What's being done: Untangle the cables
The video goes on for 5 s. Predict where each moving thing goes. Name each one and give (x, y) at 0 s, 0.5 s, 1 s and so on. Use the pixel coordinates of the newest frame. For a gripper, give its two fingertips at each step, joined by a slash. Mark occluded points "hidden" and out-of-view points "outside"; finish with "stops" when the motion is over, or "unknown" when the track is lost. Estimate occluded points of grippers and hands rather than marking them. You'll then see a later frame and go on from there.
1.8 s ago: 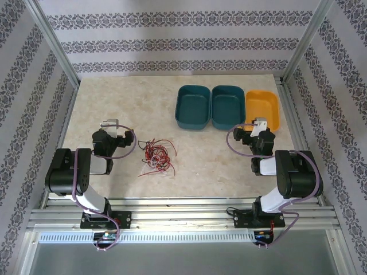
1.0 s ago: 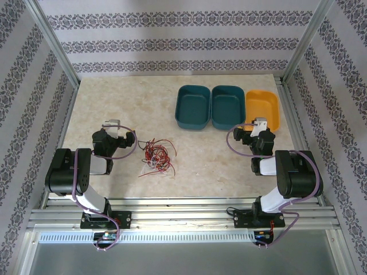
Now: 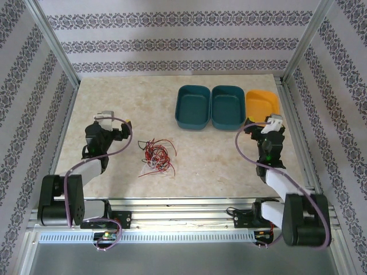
tangled cable bundle: (157, 156) (157, 156) (158, 156) (163, 154) (168, 152) (171, 151) (171, 151) (176, 151) (179, 152) (182, 153) (184, 152)
red cable: (158, 154) (158, 154) (159, 154) (164, 151) (168, 149) (171, 148) (171, 148) (176, 147) (179, 147) (179, 145) (179, 140)
red cable: (158, 155) (158, 155) (159, 154) (164, 152) (168, 150) (171, 149) (171, 149) (176, 149) (179, 151) (182, 151) (185, 151)
robot's left gripper: (108, 119)/(127, 121) (121, 128)/(139, 126) (130, 155)/(144, 150) (149, 156)/(153, 155) (158, 148)/(163, 146) (154, 142)/(161, 140) (154, 144)/(163, 143) (153, 143)/(169, 140) (154, 143)/(170, 141) (153, 140)/(169, 139) (148, 142)/(161, 141)
robot's right gripper: (252, 117)/(273, 122) (237, 121)/(258, 125) (191, 146)/(205, 145) (174, 155)/(182, 155) (185, 152)/(190, 153) (179, 149)/(183, 150) (177, 150)/(179, 150) (179, 143)/(179, 143) (180, 135)/(180, 135) (177, 123)/(177, 123) (178, 109)/(178, 109)

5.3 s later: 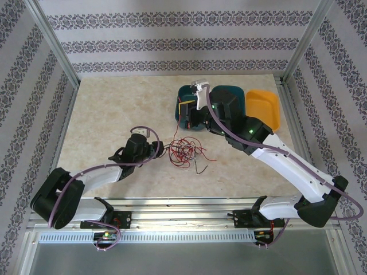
tangled cable bundle: (185, 152) (192, 149) (193, 148) (191, 149) (189, 149) (182, 156) (180, 157) stops
red cable: (180, 137) (187, 126) (189, 118) (188, 109) (187, 98) (171, 88) (186, 83) (214, 69) (230, 73) (257, 73) (261, 92)
red cable: (186, 151) (192, 149) (193, 148) (191, 149) (189, 150) (183, 155) stops
robot's left gripper: (150, 145)/(161, 144) (154, 145)/(164, 144) (150, 133)/(166, 134) (151, 131)/(167, 137) (154, 132)/(169, 138) (158, 130)/(173, 137) (158, 125)/(173, 132) (154, 131)/(170, 136) (153, 130)/(169, 136) (150, 133)/(166, 138) (149, 136)/(165, 141)
robot's right gripper: (180, 106)/(180, 106) (192, 87)/(192, 87) (190, 82)/(190, 82) (187, 66)/(187, 66) (191, 46)/(191, 46) (181, 28)/(181, 28) (192, 24)/(192, 24) (239, 15)/(239, 15) (262, 18)/(262, 18) (281, 27)/(281, 27) (282, 60)/(282, 60)

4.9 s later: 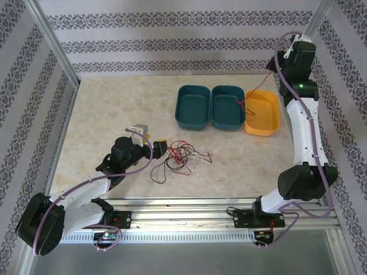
red cable: (258, 90) (273, 100) (265, 108) (264, 114) stops
robot's left gripper: (150, 135)/(166, 140) (149, 136)/(165, 141) (149, 137)/(165, 141) (148, 137)/(164, 141) (147, 138)/(164, 142) (147, 138)/(164, 142) (147, 137)/(164, 140) (151, 143)/(168, 143) (154, 152)/(167, 150) (158, 157)/(163, 156) (157, 149)/(158, 149)
robot's right gripper: (281, 54)/(281, 54) (301, 66)/(301, 66) (286, 80)/(286, 80) (271, 94)/(271, 94) (262, 104)/(268, 107) (260, 101)/(269, 105) (234, 106)/(251, 111) (208, 141)/(229, 142) (198, 150)/(218, 150) (195, 152)/(216, 152) (191, 154)/(211, 154)

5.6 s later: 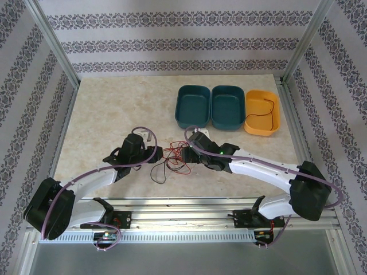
tangled cable bundle: (179, 158) (179, 158) (180, 158) (179, 157) (179, 156) (178, 155) (177, 153) stops
red cable: (181, 155) (181, 155) (181, 154) (180, 154) (179, 152) (178, 150) (176, 147) (173, 143) (173, 141) (172, 138) (168, 131)
robot's left gripper: (156, 151)/(162, 150) (158, 154)/(170, 155) (162, 154)/(170, 154) (163, 153)/(169, 153) (163, 153)/(169, 153) (165, 151)/(166, 151) (163, 142)/(163, 142) (154, 136)/(155, 136) (146, 134)/(158, 134) (145, 133)/(162, 133) (147, 134)/(163, 134)
robot's right gripper: (186, 153)/(202, 152) (189, 159)/(198, 158) (187, 165)/(193, 164) (183, 164)/(187, 163) (184, 163)/(187, 163) (184, 157)/(184, 157) (183, 149)/(183, 149) (184, 138)/(184, 138) (184, 138)/(184, 138) (183, 132)/(183, 132) (181, 121)/(181, 121)

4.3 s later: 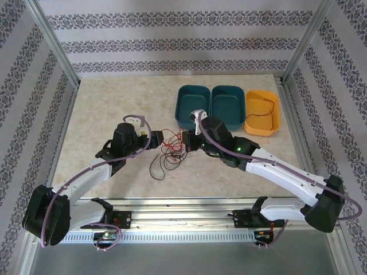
red cable: (174, 140) (170, 134) (168, 125) (173, 108) (178, 91) (218, 87) (261, 89) (265, 89) (267, 92) (267, 99) (264, 106)
robot's left gripper: (145, 133)/(161, 133) (146, 133)/(163, 134) (148, 134)/(164, 134) (149, 136)/(165, 136) (149, 136)/(165, 136) (148, 137)/(164, 137) (146, 136)/(163, 136) (145, 137)/(162, 137) (145, 138)/(162, 138) (145, 140)/(162, 140) (145, 141)/(161, 141)
robot's right gripper: (183, 134)/(183, 134) (182, 128)/(182, 128) (176, 116)/(176, 116) (178, 106)/(178, 106) (198, 82)/(198, 82) (243, 69)/(243, 69) (280, 72)/(280, 72) (285, 70)/(285, 70) (285, 69)/(285, 69) (280, 82)/(280, 82) (277, 89)/(277, 89)

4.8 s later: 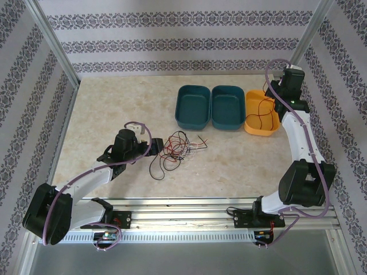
red cable: (265, 103) (262, 110) (261, 113) stops
robot's left gripper: (145, 141)/(161, 141) (145, 141)/(161, 141) (145, 141)/(161, 141) (145, 141)/(161, 141) (145, 141)/(161, 141) (145, 142)/(162, 142) (152, 147)/(166, 146) (161, 148)/(173, 148) (161, 147)/(174, 147) (161, 146)/(174, 146) (165, 140)/(182, 143)
robot's right gripper: (279, 86)/(279, 86) (270, 97)/(270, 97) (265, 108)/(265, 108) (262, 117)/(262, 117) (260, 115)/(265, 117) (259, 112)/(264, 114) (220, 135)/(226, 137) (208, 144)/(215, 146) (202, 139)/(208, 141) (202, 140)/(204, 141) (197, 138)/(197, 138)

